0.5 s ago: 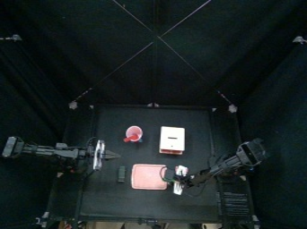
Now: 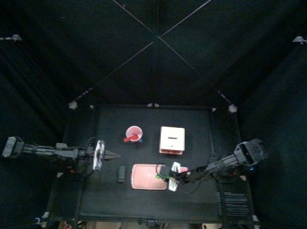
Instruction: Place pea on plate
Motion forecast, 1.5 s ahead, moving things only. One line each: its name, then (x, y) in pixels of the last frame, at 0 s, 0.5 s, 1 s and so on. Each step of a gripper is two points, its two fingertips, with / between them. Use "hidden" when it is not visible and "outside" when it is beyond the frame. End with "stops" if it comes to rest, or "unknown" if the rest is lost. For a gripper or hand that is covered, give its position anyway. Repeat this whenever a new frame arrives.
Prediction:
green pea pod: (162, 177) (153, 175) (149, 176) (148, 177)
robot's right gripper: (162, 180)/(164, 173) (154, 178)/(155, 171) (148, 179)/(150, 172) (147, 180)/(150, 170)

